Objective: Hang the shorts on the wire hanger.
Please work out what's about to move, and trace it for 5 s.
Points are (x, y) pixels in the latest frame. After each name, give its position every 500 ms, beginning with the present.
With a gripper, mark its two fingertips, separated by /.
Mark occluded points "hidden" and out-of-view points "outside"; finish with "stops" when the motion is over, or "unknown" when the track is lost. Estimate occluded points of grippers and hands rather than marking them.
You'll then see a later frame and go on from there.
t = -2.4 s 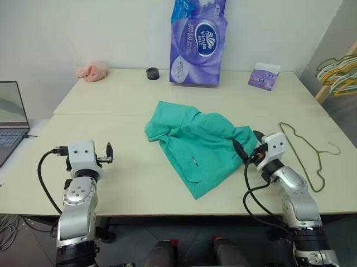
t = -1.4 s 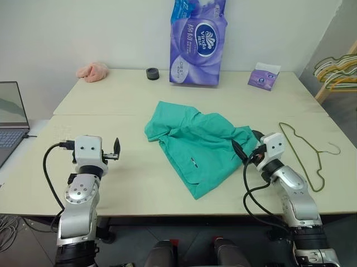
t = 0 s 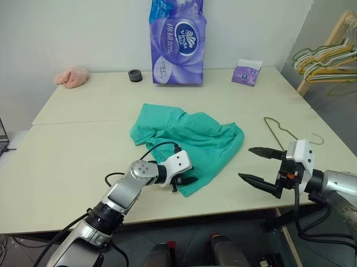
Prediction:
green shorts: (186, 145) (180, 138) (171, 134) (177, 131) (176, 76) (181, 83) (170, 150) (176, 164) (178, 164) (175, 164) (171, 165)
olive green wire hanger: (292, 146) (291, 146) (291, 146) (295, 147) (288, 141) (280, 138) (283, 142) (290, 146) (293, 147) (289, 145) (284, 143)
left gripper: (198, 179)/(189, 169) (175, 156)/(173, 152) (155, 141)/(154, 139) (154, 137)/(153, 134) (136, 54)/(135, 53) (126, 74)/(125, 72) (125, 198)/(124, 195) (127, 219)/(126, 215) (130, 222)/(133, 192) (172, 172)/(168, 146) (187, 173)/(185, 145)
right gripper: (238, 174)/(248, 150) (230, 166)/(237, 141) (219, 158)/(223, 144) (222, 144)/(224, 140) (220, 60)/(221, 57) (209, 85)/(210, 81) (208, 171)/(207, 168) (218, 190)/(217, 186) (222, 202)/(215, 168) (257, 136)/(281, 127) (277, 145)/(297, 137)

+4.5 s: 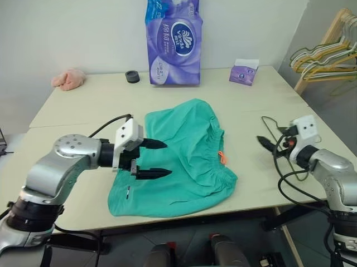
green shorts: (175, 164) (171, 165) (168, 166) stops
olive green wire hanger: (289, 145) (284, 143) (282, 140) (283, 136) (248, 118) (206, 123) (195, 123) (193, 125) (195, 131) (197, 136) (198, 140)
left gripper: (172, 172)/(168, 146) (187, 173)/(185, 145) (191, 163)/(188, 137) (184, 144)/(177, 121) (169, 130)/(160, 112) (169, 149)/(162, 130) (172, 154)/(169, 144) (172, 154)/(170, 150) (170, 156)/(168, 153) stops
right gripper: (257, 136)/(281, 127) (277, 145)/(297, 137) (285, 148)/(298, 140) (287, 147)/(293, 139) (261, 115)/(263, 113) (225, 115)/(226, 112) (213, 115)/(214, 113) (210, 125)/(211, 118) (226, 146)/(232, 124) (224, 154)/(228, 139) (218, 156)/(219, 154)

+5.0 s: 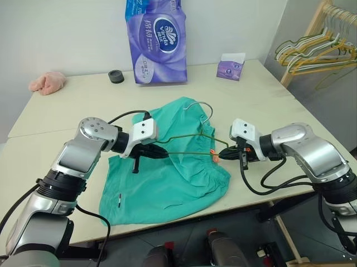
green shorts: (167, 166) (168, 165) (169, 165) (167, 166) (167, 166) (166, 166) (162, 166) (167, 164) (162, 160) (166, 150) (161, 156)
olive green wire hanger: (198, 140) (208, 141) (252, 156) (261, 157) (249, 154) (243, 149) (222, 147) (229, 145) (218, 137) (208, 114) (191, 123)
left gripper: (169, 156)/(168, 152) (170, 139)/(166, 127) (162, 159)/(159, 147) (160, 158)/(157, 145) (158, 150)/(150, 131) (156, 149)/(148, 130) (153, 144)/(144, 124) (152, 141)/(142, 121) (151, 139)/(140, 120) (145, 115)/(129, 97) (143, 112)/(134, 85)
right gripper: (218, 156)/(219, 154) (225, 161)/(226, 159) (259, 183)/(261, 181) (263, 184)/(264, 183) (250, 181)/(252, 179) (244, 175)/(245, 174) (225, 173)/(226, 171) (231, 170)/(233, 169) (214, 157)/(215, 155) (211, 139)/(213, 137) (205, 144)/(207, 141)

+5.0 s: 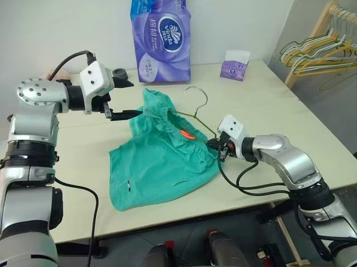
green shorts: (161, 156) (159, 157) (158, 159) (156, 160) (154, 163) (152, 163) (152, 163) (155, 161) (168, 162) (169, 160) (171, 160)
olive green wire hanger: (191, 123) (185, 127) (184, 127) (186, 128) (181, 122) (178, 112) (178, 110) (176, 108) (172, 112) (167, 119) (169, 129)
left gripper: (143, 112)/(134, 85) (149, 128)/(143, 101) (153, 131)/(149, 117) (155, 135)/(152, 130) (151, 137)/(149, 133) (149, 134)/(147, 130) (150, 132)/(148, 129) (148, 134)/(147, 131) (142, 141)/(140, 137) (136, 142)/(134, 139) (134, 146)/(133, 142)
right gripper: (205, 144)/(207, 141) (201, 142)/(203, 140) (203, 139)/(204, 137) (209, 149)/(210, 139) (225, 162)/(231, 145) (209, 163)/(221, 149) (201, 165)/(214, 153) (208, 149)/(210, 146) (220, 140)/(222, 138) stops

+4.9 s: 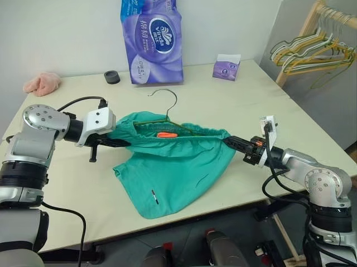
green shorts: (170, 159) (175, 163) (177, 165) (178, 167) (179, 167) (200, 166) (234, 164) (274, 159) (305, 148) (336, 136) (336, 134)
olive green wire hanger: (167, 127) (179, 134) (184, 137) (186, 139) (189, 138) (222, 139) (276, 142) (326, 144) hidden hidden hidden
left gripper: (132, 145)/(130, 141) (145, 150)/(143, 146) (150, 152)/(148, 149) (153, 154)/(151, 150) (155, 153)/(149, 140) (166, 153)/(160, 131) (184, 154)/(183, 130) (209, 150)/(210, 123) (230, 145)/(232, 113) (250, 140)/(254, 103) (257, 134)/(262, 98)
right gripper: (222, 141)/(224, 139) (209, 150)/(220, 138) (211, 157)/(221, 139) (211, 160)/(217, 149) (212, 161)/(214, 157) (235, 165)/(237, 162) (271, 171)/(273, 168) (309, 172)/(311, 169) outside outside outside

